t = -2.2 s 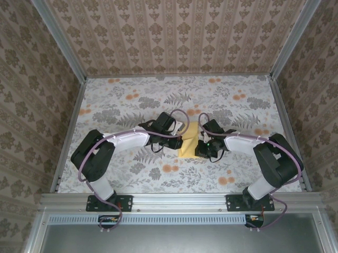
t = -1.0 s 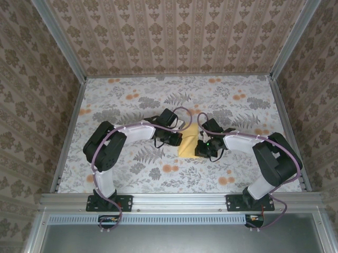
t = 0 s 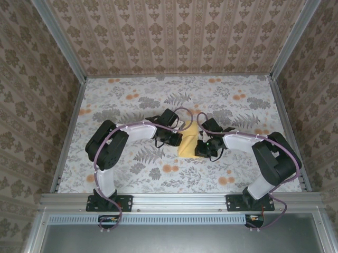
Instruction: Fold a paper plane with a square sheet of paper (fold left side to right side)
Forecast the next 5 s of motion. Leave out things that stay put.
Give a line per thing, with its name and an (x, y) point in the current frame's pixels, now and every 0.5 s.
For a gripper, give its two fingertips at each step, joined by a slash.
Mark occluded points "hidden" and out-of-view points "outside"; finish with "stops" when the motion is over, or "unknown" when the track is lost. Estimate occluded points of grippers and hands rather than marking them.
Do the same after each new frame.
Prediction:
robot's left gripper: (179, 143)/(179, 143) (179, 143)/(179, 143) (180, 144)/(180, 144) (180, 144)/(180, 144) (180, 144)/(180, 144) (180, 144)/(181, 144) (177, 141)/(179, 142) (187, 153)/(189, 153) (185, 156)/(187, 156) stops
robot's right gripper: (196, 155)/(197, 156) (197, 153)/(198, 154) (190, 140)/(191, 141) (187, 142)/(188, 142) (188, 143)/(189, 143) (189, 144)/(190, 145) (190, 144)/(190, 145) (190, 144)/(190, 145) (190, 145)/(190, 145) (190, 145)/(190, 145) (187, 146)/(187, 146)

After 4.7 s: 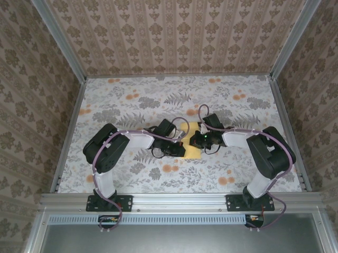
robot's left gripper: (184, 156)/(184, 156) (184, 156)/(184, 156) (184, 156)/(184, 156) (184, 156)/(184, 156) (184, 156)/(184, 156) (185, 156)/(185, 156) (190, 149)/(190, 149) (188, 152)/(188, 152) (182, 157)/(182, 157) (175, 156)/(176, 156) (180, 139)/(185, 139)
robot's right gripper: (190, 144)/(190, 144) (186, 148)/(186, 148) (187, 150)/(187, 150) (194, 144)/(195, 144) (199, 136)/(199, 136) (191, 145)/(191, 145) (191, 145)/(192, 145) (192, 145)/(192, 145) (192, 145)/(192, 145) (192, 144)/(194, 144) (200, 135)/(209, 139)

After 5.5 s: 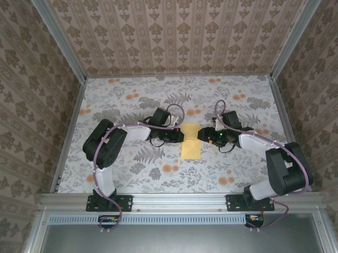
yellow paper sheet: (191, 141) (191, 141) (193, 137) (185, 101) (182, 96) (177, 104) (167, 122) (167, 141) (172, 140) stops
robot's left gripper: (184, 140)/(184, 140) (182, 139)/(182, 139) (166, 131)/(176, 130) (164, 111)/(170, 110) (174, 105)/(176, 106) (172, 108)/(172, 108) (165, 130)/(165, 130) (165, 143)/(165, 143) (175, 145)/(183, 146) (162, 136)/(171, 134) (160, 145)/(168, 142)
robot's right gripper: (197, 137)/(207, 141) (189, 139)/(195, 141) (192, 132)/(192, 132) (190, 99)/(190, 99) (182, 99)/(182, 99) (190, 101)/(193, 101) (219, 115)/(238, 118) (235, 115)/(255, 121) (231, 117)/(251, 123) (203, 124)/(218, 126) (189, 139)/(204, 137)

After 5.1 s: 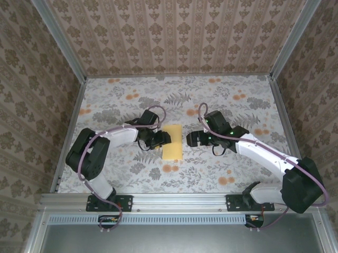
robot's left gripper: (161, 146)/(169, 143) (164, 146)/(167, 144) (166, 144)/(166, 144) (166, 144)/(166, 144) (164, 145)/(167, 144) (162, 132)/(164, 131) (173, 132)/(173, 132) (175, 134)/(175, 134) stops
robot's right gripper: (189, 140)/(204, 137) (188, 144)/(203, 140) (177, 165)/(189, 150) (168, 166)/(174, 153) (171, 155)/(171, 155) (171, 157)/(171, 157) (170, 156)/(170, 156) (174, 153)/(174, 153) (177, 150)/(177, 150) stops

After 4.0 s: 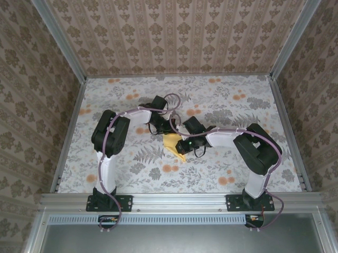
robot's left gripper: (176, 134)/(176, 134) (176, 134)/(176, 134) (176, 134)/(176, 134) (176, 134)/(177, 134) (177, 134)/(177, 134) (168, 127)/(172, 126) (169, 143)/(170, 143) (173, 146)/(173, 146) stops
robot's right gripper: (177, 150)/(177, 150) (178, 149)/(178, 149) (179, 148)/(179, 148) (180, 147)/(180, 147) (180, 148)/(180, 148) (180, 148)/(180, 148) (180, 148)/(180, 148) (180, 148)/(180, 148) (180, 148)/(180, 148) (182, 146)/(184, 145) (181, 153)/(181, 153)

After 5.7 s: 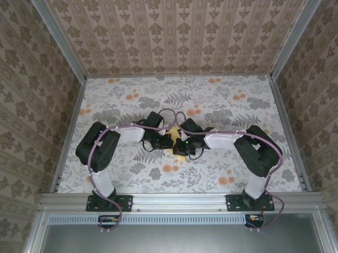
robot's left gripper: (172, 148)/(172, 148) (172, 148)/(172, 148) (172, 148)/(173, 148) (173, 148)/(173, 148) (173, 148)/(173, 148) (173, 148)/(173, 148) (173, 146)/(173, 146) (177, 154)/(177, 154) (175, 152)/(175, 152) (164, 147)/(164, 147) (153, 139)/(158, 138)
robot's right gripper: (174, 153)/(174, 154) (176, 155)/(176, 155) (181, 158)/(181, 158) (190, 160)/(190, 161) (188, 155)/(188, 155) (184, 156)/(184, 156) (184, 156)/(184, 156) (184, 156)/(184, 156) (185, 156)/(185, 156) (185, 156)/(185, 156) (183, 151)/(190, 152)

